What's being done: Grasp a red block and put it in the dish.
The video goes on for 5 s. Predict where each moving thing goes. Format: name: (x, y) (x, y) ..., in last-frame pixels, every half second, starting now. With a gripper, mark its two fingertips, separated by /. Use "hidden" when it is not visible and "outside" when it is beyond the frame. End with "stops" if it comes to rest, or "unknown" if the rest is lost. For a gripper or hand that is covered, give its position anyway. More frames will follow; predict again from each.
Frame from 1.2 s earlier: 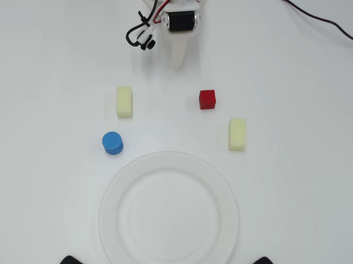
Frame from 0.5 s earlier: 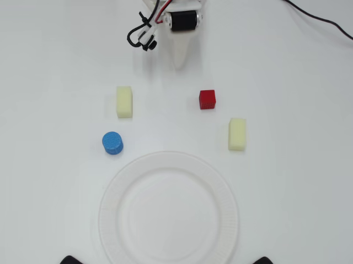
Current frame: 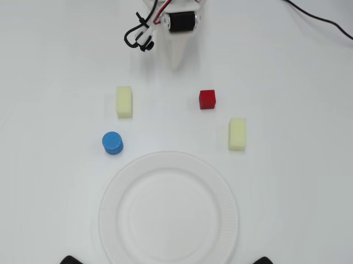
red cube: (207, 100) (207, 100) (207, 100) (207, 99) (204, 97) (195, 107) (183, 135) (171, 163) (166, 175) (163, 182) (163, 182)
white robot gripper: (174, 69)/(174, 67) (192, 76)/(191, 72) (214, 97)/(210, 86) (213, 109)/(209, 93) (207, 108)/(205, 94) (197, 119)/(195, 105) (185, 148)/(184, 133) (172, 176)/(172, 162) (170, 182)/(170, 167) (171, 171)/(170, 156) (170, 118)/(170, 108)

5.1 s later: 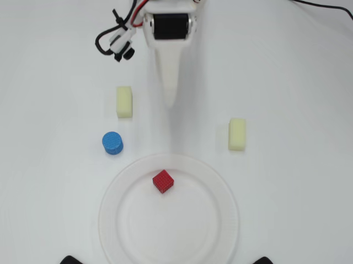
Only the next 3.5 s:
white robot gripper: (170, 107)/(170, 98) (172, 84)/(172, 81) (173, 85)/(173, 81) (170, 73)/(170, 70) (169, 68)/(170, 66) stops

